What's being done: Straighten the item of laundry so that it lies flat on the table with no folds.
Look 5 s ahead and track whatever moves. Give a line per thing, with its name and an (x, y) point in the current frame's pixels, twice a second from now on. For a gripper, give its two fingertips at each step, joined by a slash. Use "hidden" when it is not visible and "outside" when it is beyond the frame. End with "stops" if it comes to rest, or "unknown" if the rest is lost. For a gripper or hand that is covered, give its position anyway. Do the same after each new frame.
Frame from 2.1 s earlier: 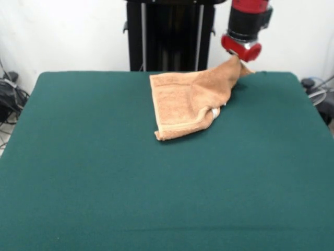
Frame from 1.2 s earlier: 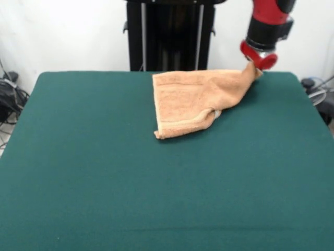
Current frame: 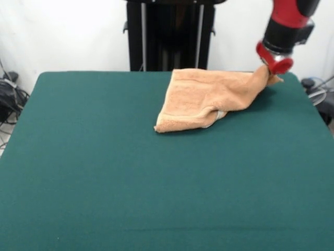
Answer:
orange towel: (208, 96) (203, 95) (203, 95) (196, 97) (187, 98) (189, 99) (192, 99) (200, 100) (210, 101) (211, 104) (212, 104)
gripper: (261, 85)/(261, 85) (251, 84)/(251, 84) (261, 73)/(261, 73) (232, 102)/(232, 102) (224, 112)/(224, 112) (227, 112)/(227, 112) (245, 110)/(245, 110) (264, 95)/(264, 95) (281, 96)/(276, 91) (284, 103)/(274, 92) (278, 103)/(269, 93)

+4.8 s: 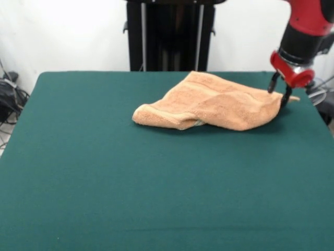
gripper: (280, 105)/(270, 95) (281, 87)/(272, 76) (300, 37)/(289, 25) (312, 12)/(300, 2) (277, 21)/(267, 12) (235, 36)/(227, 27) (216, 57)/(209, 48) (215, 82)/(206, 73) (213, 92)/(204, 83) (206, 94)/(197, 85) (206, 94)/(195, 88)

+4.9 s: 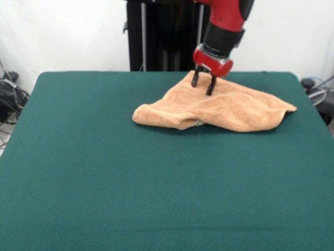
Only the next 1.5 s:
gripper: (206, 94)/(195, 87) (206, 93)/(193, 89) (206, 88)/(193, 88) (206, 86)/(192, 88)

